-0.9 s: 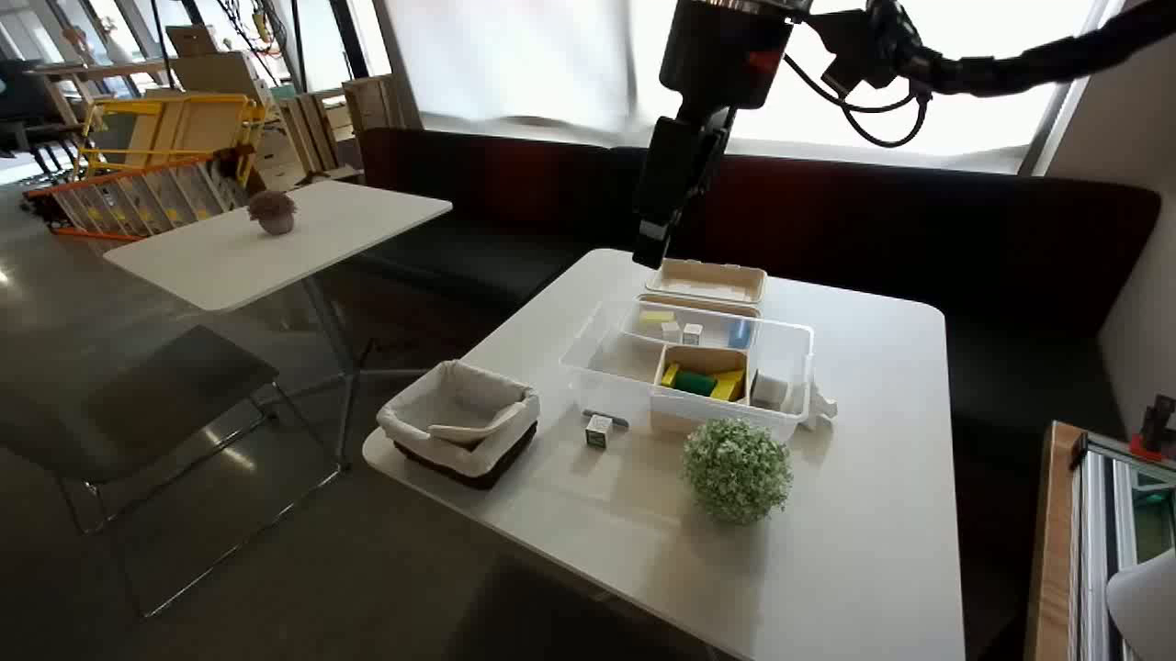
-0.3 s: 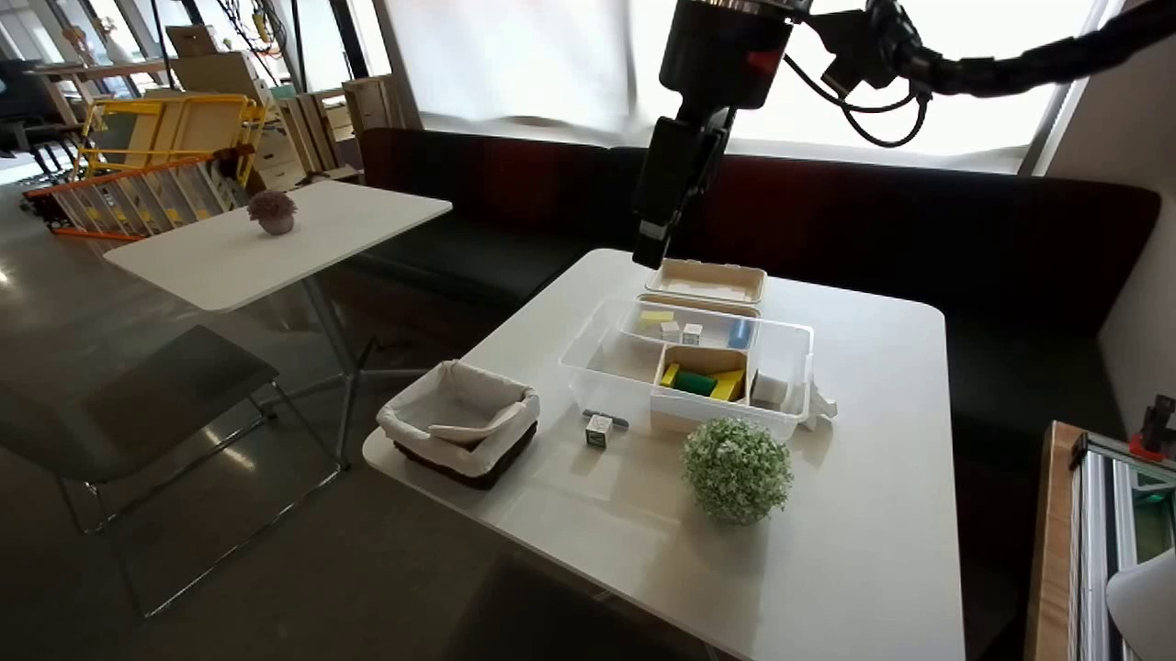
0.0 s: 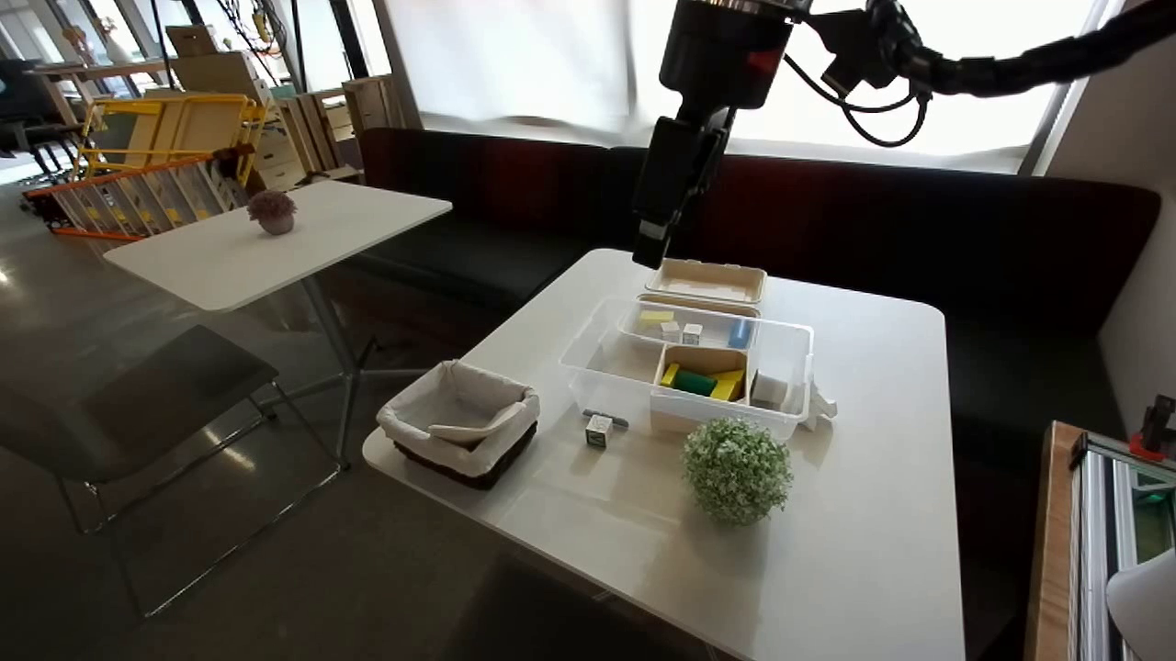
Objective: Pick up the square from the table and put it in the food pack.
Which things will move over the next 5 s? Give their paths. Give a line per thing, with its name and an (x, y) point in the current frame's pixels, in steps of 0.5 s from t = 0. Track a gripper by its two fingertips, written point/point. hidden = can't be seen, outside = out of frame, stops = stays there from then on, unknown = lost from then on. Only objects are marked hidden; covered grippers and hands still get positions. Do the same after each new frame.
gripper: (677, 228)/(649, 262) (677, 228)/(648, 263) (666, 265)/(619, 301) (622, 305)/(551, 323) (614, 340)/(539, 340) (617, 357)/(542, 355) (626, 373)/(553, 367) (628, 410)/(560, 399) (646, 432)/(582, 423) (629, 432)/(570, 422) (620, 431)/(581, 426)

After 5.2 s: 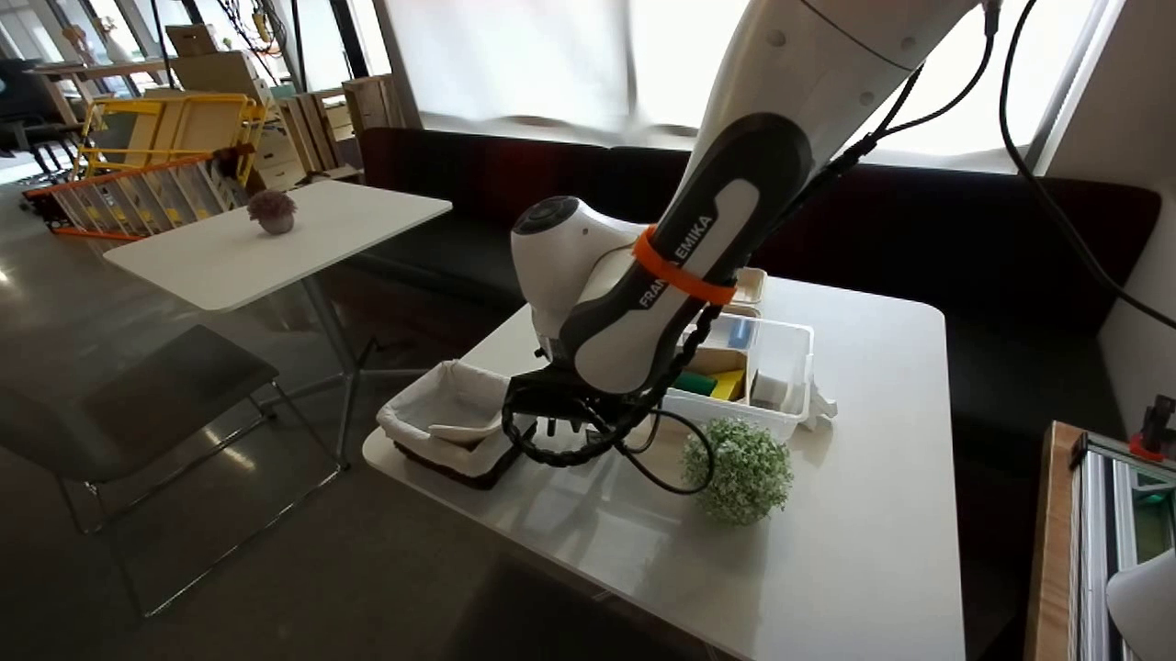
small white cube with dark face: (599, 432) (581, 441) (597, 383) (656, 289) (666, 256) (673, 244) (684, 233) (708, 260) (714, 286) (715, 310) (717, 334)
gripper: (619, 431)/(578, 426) (592, 436)/(571, 434) (604, 392)/(578, 391) (681, 267)/(657, 268) (681, 265)/(657, 265) (690, 204)/(669, 200) (692, 227)/(674, 221) (718, 266)/(701, 261) (727, 287)/(710, 282) (725, 284)/(687, 272) (732, 246)/(681, 238)

